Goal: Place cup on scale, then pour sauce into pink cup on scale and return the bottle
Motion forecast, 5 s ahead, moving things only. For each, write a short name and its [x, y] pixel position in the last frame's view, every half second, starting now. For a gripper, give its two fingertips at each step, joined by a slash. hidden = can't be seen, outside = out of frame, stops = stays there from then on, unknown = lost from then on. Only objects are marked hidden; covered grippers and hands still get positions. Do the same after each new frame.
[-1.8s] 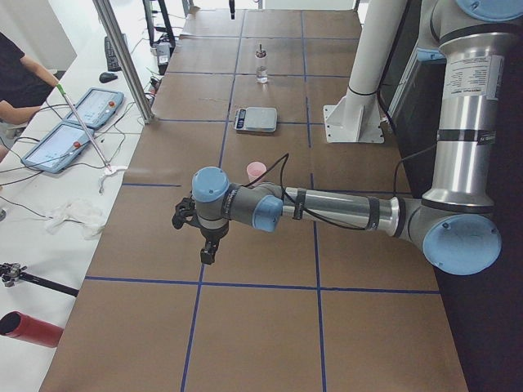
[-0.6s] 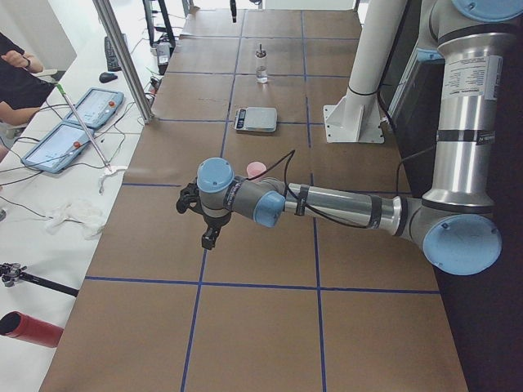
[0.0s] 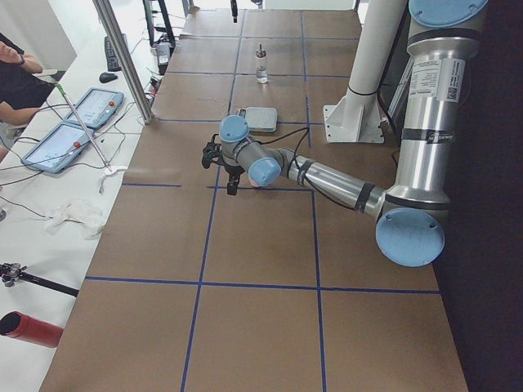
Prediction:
pink cup: [257, 174] [257, 174] [257, 174] [257, 174] [256, 169] [254, 135] [253, 108] stops
robot's left gripper: [233, 194]/[239, 173] [253, 181]/[256, 162] [257, 185]/[260, 166] [256, 187]/[258, 171] [256, 179]/[256, 176] [249, 141]/[249, 140] [257, 113]/[257, 113] [261, 111]/[261, 111] [259, 111]/[259, 110] [260, 112]/[259, 106] [255, 97]/[255, 89]
robot's right gripper: [237, 23]/[236, 17] [238, 24]/[236, 18] [240, 27]/[237, 21] [240, 27]/[237, 21] [241, 28]/[238, 22] [242, 28]/[239, 23] [242, 30]/[240, 25] [243, 30]/[240, 25] [242, 30]/[240, 26] [243, 32]/[240, 27] [248, 32]/[247, 29]

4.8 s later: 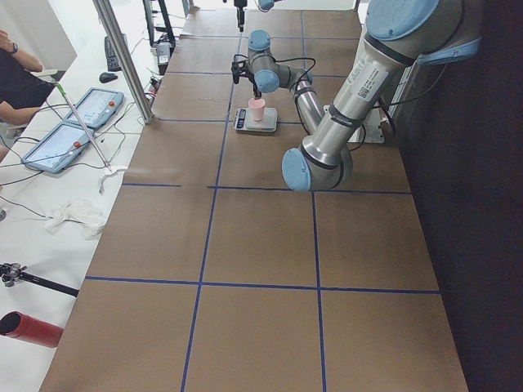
robot's left gripper: [257, 99]/[257, 91] [253, 97]/[252, 89] [252, 98]/[251, 89] [250, 101]/[249, 93] [244, 109]/[243, 101] stops
robot's right gripper: [243, 32]/[242, 28] [260, 31]/[259, 29] [272, 42]/[272, 39] [281, 62]/[282, 55] [277, 66]/[278, 57] [271, 69]/[273, 61] [270, 71]/[271, 64] [269, 71]/[270, 63] [265, 70]/[266, 61] [261, 70]/[263, 60] [260, 70]/[261, 61]

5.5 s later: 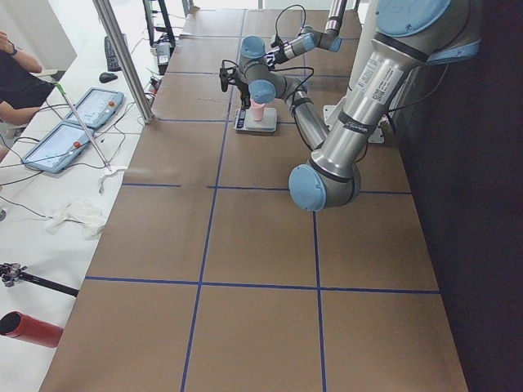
robot's left gripper: [244, 109]/[244, 99] [245, 106]/[244, 96] [246, 103]/[245, 93] [246, 103]/[245, 93] [245, 108]/[244, 99] [242, 119]/[243, 110] [242, 123]/[243, 113] stops
robot's right gripper: [259, 71]/[261, 62] [256, 71]/[256, 64] [249, 71]/[249, 61] [247, 74]/[246, 62] [248, 73]/[245, 60] [250, 77]/[247, 65] [250, 74]/[245, 63] [248, 70]/[243, 62] [246, 67]/[242, 61] [246, 67]/[242, 60] [250, 75]/[247, 63]

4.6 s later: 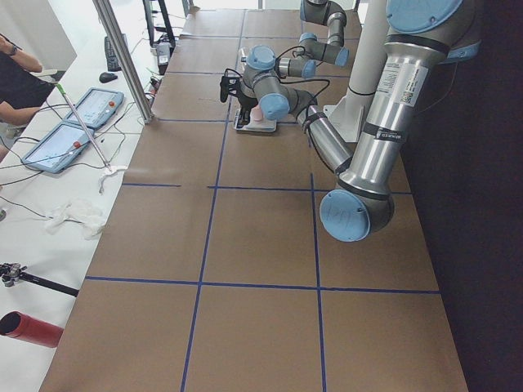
clear glass sauce bottle: [246, 67] hidden hidden hidden hidden hidden [257, 61] [258, 64] stops
robot's left gripper: [242, 124]/[243, 114] [242, 124]/[243, 114] [242, 124]/[243, 114] [242, 125]/[243, 115] [243, 127]/[244, 117] [241, 155]/[244, 145] [242, 183]/[247, 172] stops
robot's right gripper: [246, 67]/[242, 60] [250, 76]/[247, 64] [254, 86]/[254, 75] [252, 79]/[254, 72] [253, 68]/[256, 62] [252, 65]/[255, 59] [252, 65]/[256, 59] [255, 70]/[259, 64] [255, 71]/[258, 65] [255, 71]/[260, 62] [257, 71]/[262, 62]

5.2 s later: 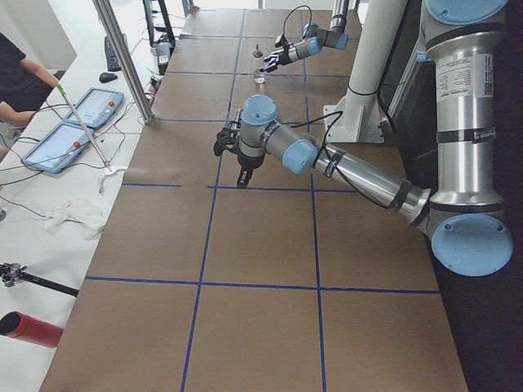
robot's left gripper: [243, 187]/[248, 176] [243, 187]/[248, 175] [244, 190]/[249, 178] [240, 200]/[245, 189] [236, 205]/[242, 194] [221, 224]/[228, 212] [210, 242]/[217, 229] [209, 253]/[215, 237] [209, 262]/[220, 235] [211, 256]/[221, 229] [213, 258]/[223, 230]
robot's right gripper: [261, 70]/[265, 61] [272, 68]/[274, 58] [280, 62]/[282, 51] [279, 57]/[280, 45] [268, 49]/[268, 37] [252, 28]/[252, 18] [251, 8]/[249, 0] [263, 7]/[262, 2] stops

